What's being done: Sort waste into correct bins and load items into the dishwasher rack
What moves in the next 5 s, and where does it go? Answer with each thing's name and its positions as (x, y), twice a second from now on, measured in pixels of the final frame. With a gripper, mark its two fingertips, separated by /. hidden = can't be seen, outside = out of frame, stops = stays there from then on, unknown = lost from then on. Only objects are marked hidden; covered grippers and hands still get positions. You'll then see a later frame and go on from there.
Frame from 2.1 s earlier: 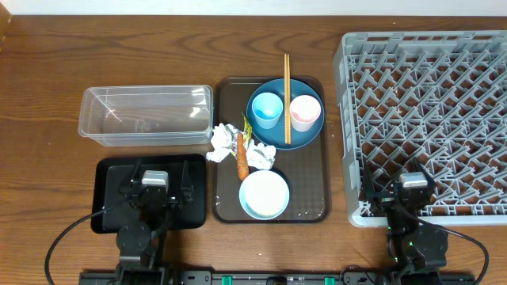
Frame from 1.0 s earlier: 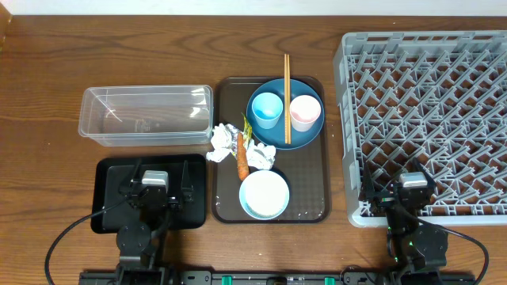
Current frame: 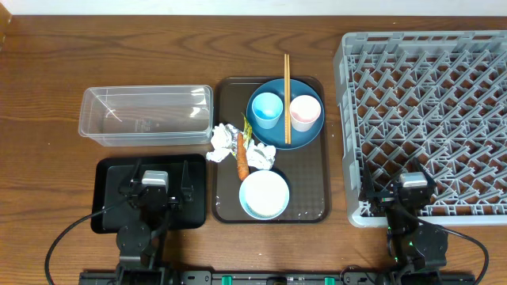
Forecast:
robot's left gripper: (142, 161)/(185, 163) (142, 161)/(185, 163) (155, 160)/(195, 164) (168, 170)/(206, 179) (157, 166)/(200, 158) (176, 156)/(213, 140) (204, 154)/(233, 150) (215, 146)/(230, 145) (217, 150)/(235, 148) (218, 149)/(235, 148) (215, 153)/(232, 151)

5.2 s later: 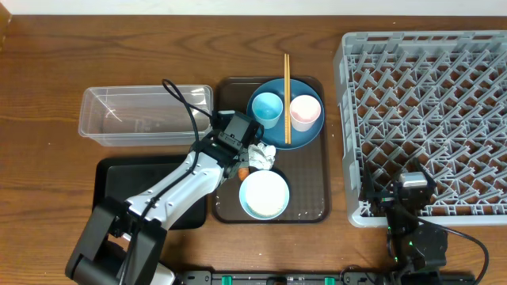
robot's left gripper: (216, 150)/(233, 149) (215, 148)/(232, 146) (221, 150)/(227, 150) (222, 140)/(223, 140) (189, 125)/(191, 125) (156, 125)/(157, 125) (140, 120)/(166, 105) (162, 134)/(187, 122) (227, 169)/(257, 170) (252, 158)/(280, 160) (252, 162)/(270, 163)

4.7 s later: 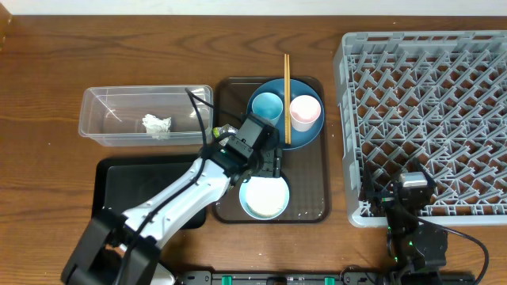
crumpled white napkin: hidden hidden hidden hidden (240, 116) hidden (191, 124) (189, 123) stops
robot's left gripper: (251, 159)/(278, 161) (254, 162)/(268, 163) (260, 162)/(260, 162) (264, 146)/(264, 146) (193, 110)/(194, 110) (176, 115)/(177, 114) (172, 117)/(192, 107) (190, 139)/(214, 130) (220, 175)/(247, 172) (224, 175)/(251, 175) (226, 175)/(253, 175)

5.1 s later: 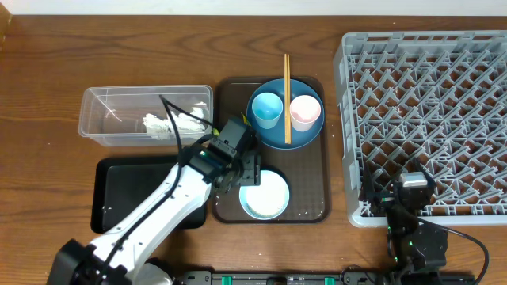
robot's left gripper: (229, 171)/(255, 171) (220, 160)/(247, 160) (218, 159)/(245, 158) (218, 162)/(245, 161) (217, 163)/(244, 163) (217, 163)/(244, 163) (217, 162)/(244, 162) (223, 145)/(250, 145) (225, 153)/(249, 154) (226, 158)/(246, 158) (229, 162)/(246, 161)

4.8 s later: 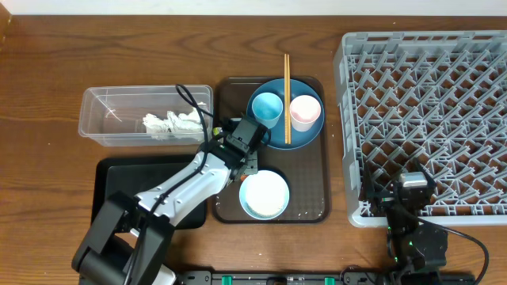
crumpled white napkin: (157, 126) (157, 126) (157, 126) hidden hidden hidden (166, 123) stops
orange carrot: (242, 157) hidden hidden hidden hidden hidden (147, 122) (145, 125) stops
yellow and silver foil wrapper: (234, 136) (234, 136) (234, 136) (235, 137) (236, 137) (238, 139) (238, 144) (237, 150) (237, 154) stops
robot's left gripper: (229, 160)/(246, 159) (233, 163)/(242, 162) (232, 160)/(240, 160) (214, 148)/(222, 147) (147, 119)/(155, 115) (131, 122)/(147, 110) (144, 111)/(165, 97) (211, 158)/(236, 153) (223, 162)/(249, 157) (225, 171)/(246, 167) (228, 171)/(244, 167)

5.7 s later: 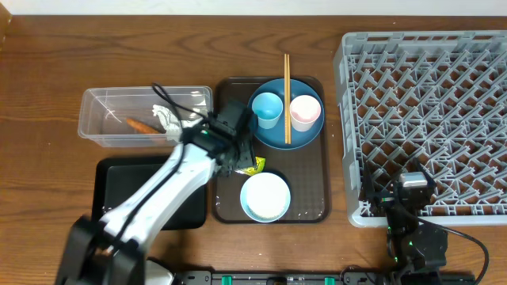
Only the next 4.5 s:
robot's left gripper: (223, 161)/(247, 156) (145, 102)/(169, 87) (126, 113)/(142, 99) (126, 120)/(142, 108) (132, 132)/(147, 120) (132, 130)/(147, 119) (136, 134)/(151, 122) (136, 132)/(151, 120) (131, 130)/(148, 116) (136, 134)/(149, 119)

